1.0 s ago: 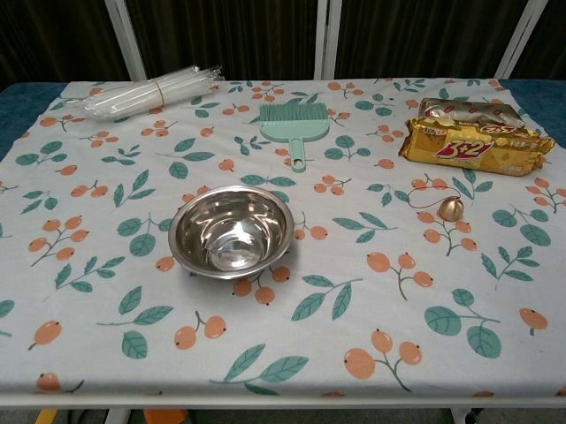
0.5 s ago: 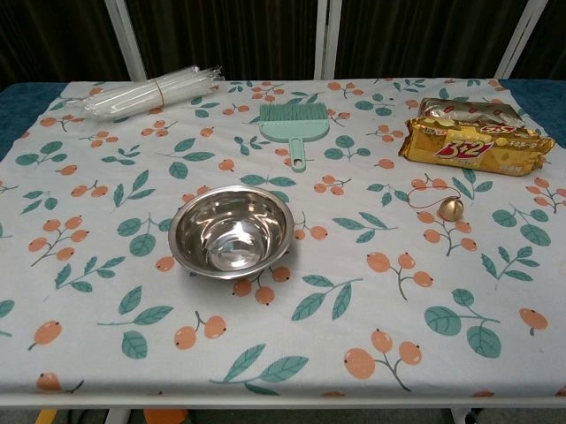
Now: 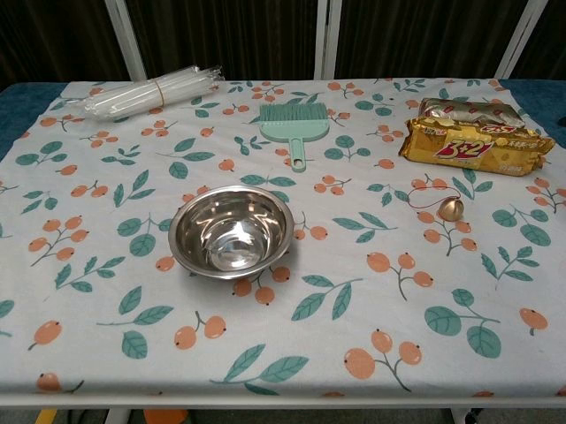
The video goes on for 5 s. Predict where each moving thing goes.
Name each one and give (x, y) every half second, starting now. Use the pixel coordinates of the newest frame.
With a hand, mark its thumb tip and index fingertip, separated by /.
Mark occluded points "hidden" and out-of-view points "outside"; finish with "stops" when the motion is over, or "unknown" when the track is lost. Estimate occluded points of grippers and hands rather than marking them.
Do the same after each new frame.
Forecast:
five-fingered robot hand: (564, 208)/(559, 123) (513, 215)/(469, 147) (491, 212)/(456, 167) (474, 205)/(448, 174) (466, 204)/(447, 182) (462, 206)/(448, 189) (461, 207)/(450, 193) (460, 205)/(452, 194) (461, 204)/(456, 196) (463, 201)/(460, 193) (468, 191)/(465, 184)

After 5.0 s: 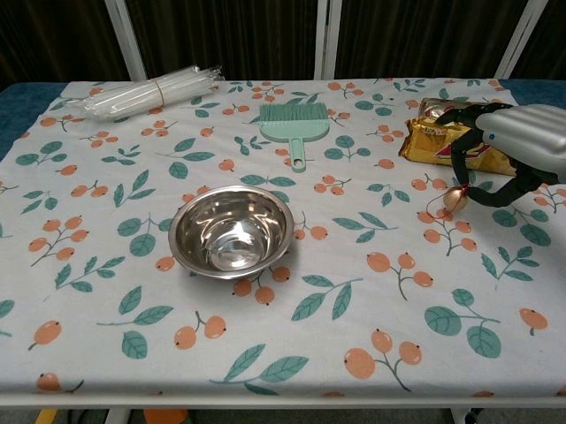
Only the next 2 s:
small brass bell with red string: (455, 199) (468, 156) (484, 170) (469, 205) (461, 221)
five-fingered robot hand: (468, 191)/(465, 184) (486, 149)/(481, 140) (500, 162)/(496, 153) (483, 196)/(480, 188) (474, 212)/(470, 204)

